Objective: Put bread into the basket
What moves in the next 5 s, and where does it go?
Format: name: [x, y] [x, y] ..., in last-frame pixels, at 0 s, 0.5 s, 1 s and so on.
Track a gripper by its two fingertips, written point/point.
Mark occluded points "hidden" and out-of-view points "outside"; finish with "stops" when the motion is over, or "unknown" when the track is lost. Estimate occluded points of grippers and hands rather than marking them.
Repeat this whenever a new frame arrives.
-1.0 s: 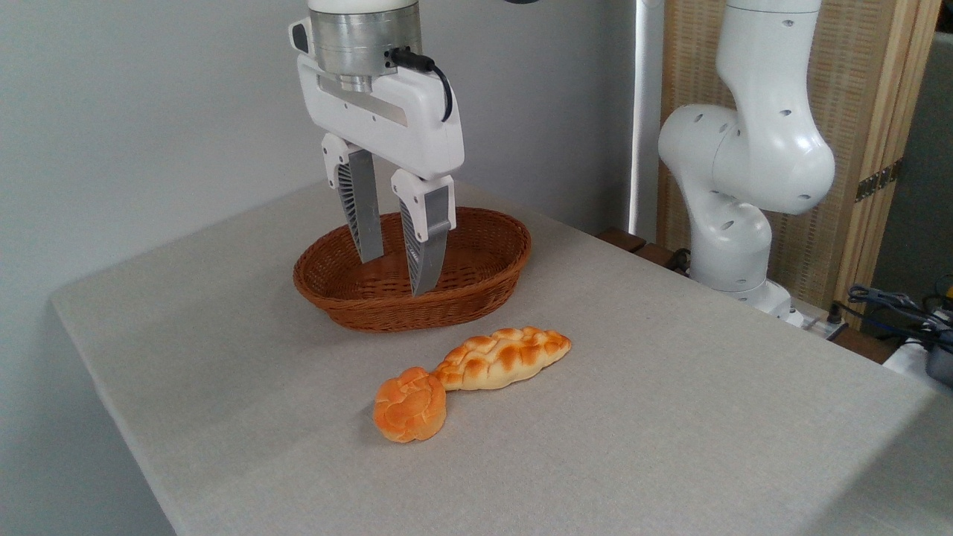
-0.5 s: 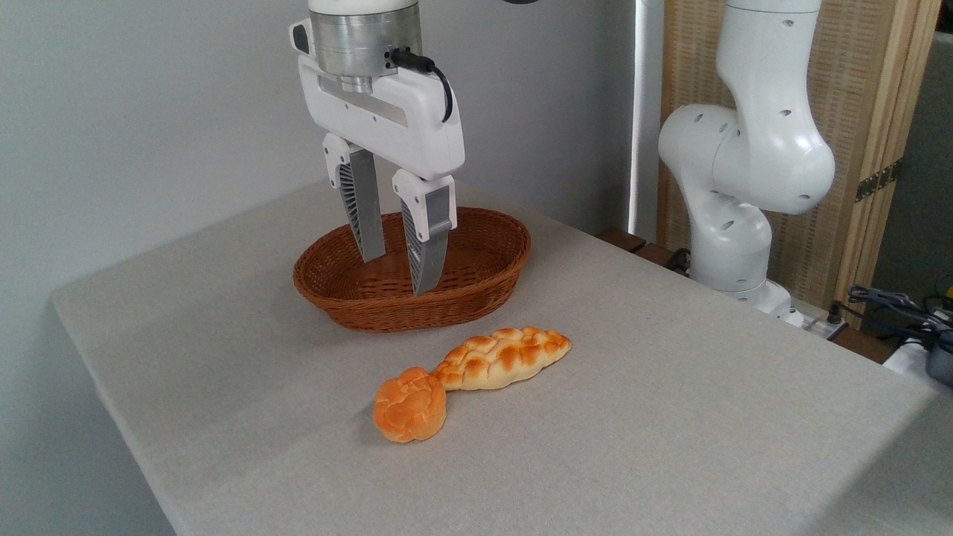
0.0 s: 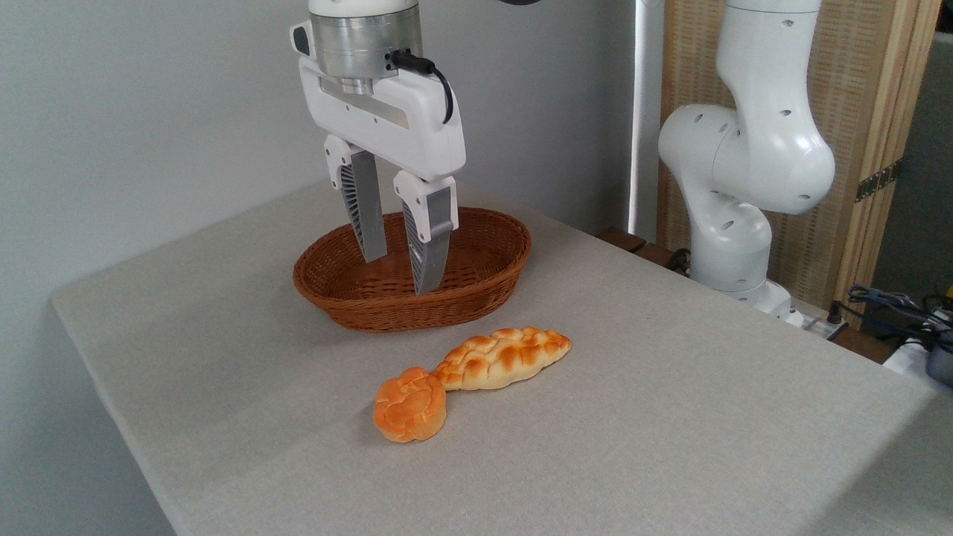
round orange bread roll: [410, 405] [410, 405] [410, 405] [410, 405] [410, 405] [410, 405] [410, 405] [410, 405] [410, 405] [408, 407] [376, 366]
robot gripper: [375, 258]/[427, 290] [383, 261]/[433, 293] [383, 262]/[433, 293] [383, 262]/[433, 293] [381, 261]/[432, 295] [381, 303]/[429, 338] [380, 345]/[426, 382] [381, 380]/[425, 418] [389, 390]/[428, 426] [393, 399]/[418, 418] [366, 359]/[384, 371]

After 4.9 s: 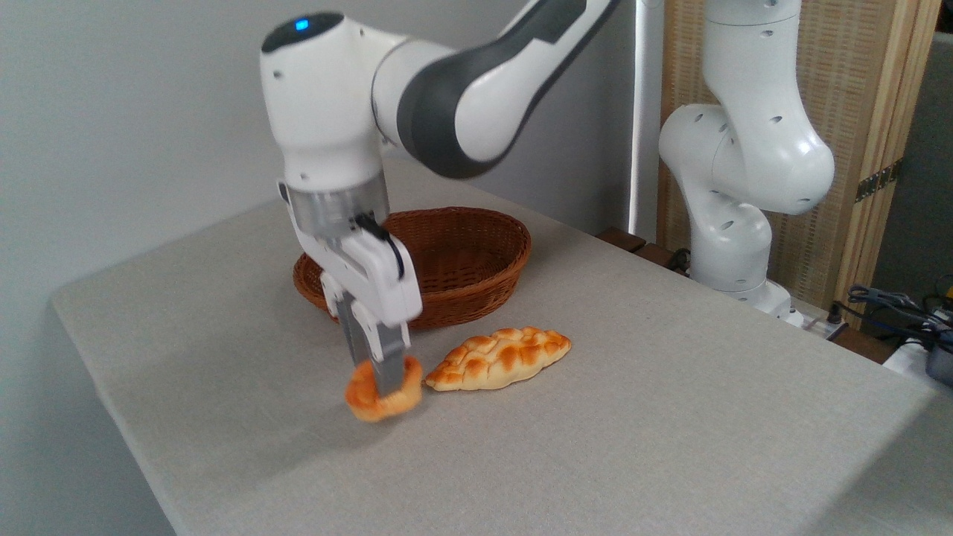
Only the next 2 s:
round orange bread roll: [384, 387] [345, 283] [375, 252] [376, 270] [377, 277]
robot gripper: [374, 380]/[392, 392] [335, 278]/[353, 289] [365, 252]/[381, 262] [352, 247]/[377, 267] [346, 264]/[385, 293]

